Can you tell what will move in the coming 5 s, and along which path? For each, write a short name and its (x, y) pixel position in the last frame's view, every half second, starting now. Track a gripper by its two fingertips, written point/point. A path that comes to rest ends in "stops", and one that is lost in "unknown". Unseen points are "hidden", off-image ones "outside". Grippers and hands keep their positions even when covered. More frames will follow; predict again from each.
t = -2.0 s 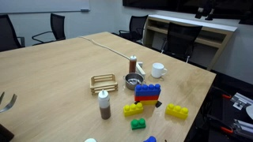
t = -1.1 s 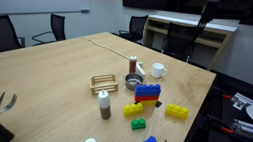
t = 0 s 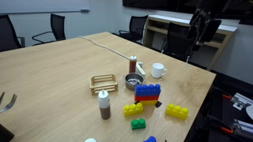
gripper: (188, 38)/(193, 49) (165, 64)/(177, 81) (152, 86)/(168, 105) (152, 86)/(167, 104) (138, 94)/(152, 113) (127, 101)/(138, 117) (126, 102)/(136, 118) (128, 101)/(137, 116) (126, 99)/(134, 112) (125, 101)/(133, 114) (126, 101)/(133, 114)

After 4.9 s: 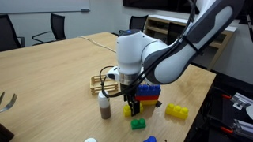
yellow three-stud block: (133, 109) (133, 109) (133, 109) (133, 109) (132, 112) (140, 110) (151, 107) (156, 106) (161, 105) (165, 105) (170, 103)
gripper: (126, 101)/(133, 115) (127, 102)/(134, 115) (128, 103)/(133, 114) (129, 106)/(132, 111) (128, 110)/(130, 115) (129, 106)/(131, 112) (144, 103)/(146, 110) (158, 101)/(160, 107) (160, 100)/(161, 106) (161, 101)/(162, 107) (170, 99)/(171, 105)

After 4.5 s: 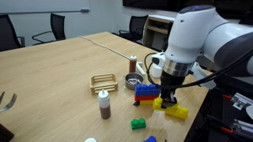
yellow three-stud block: (165, 105) (170, 103) (175, 102) (179, 101) (180, 102) (181, 104) (178, 105) (176, 105) (175, 105) stops
gripper: (161, 101)/(163, 107) (170, 99)/(172, 104) (175, 96)/(176, 102) (175, 97)/(176, 102) (176, 98)/(178, 103) (177, 99)/(178, 105) (174, 101)/(175, 106) (172, 101)/(173, 106) (171, 102)/(171, 107) (173, 103)/(174, 111) (172, 98)/(173, 112)

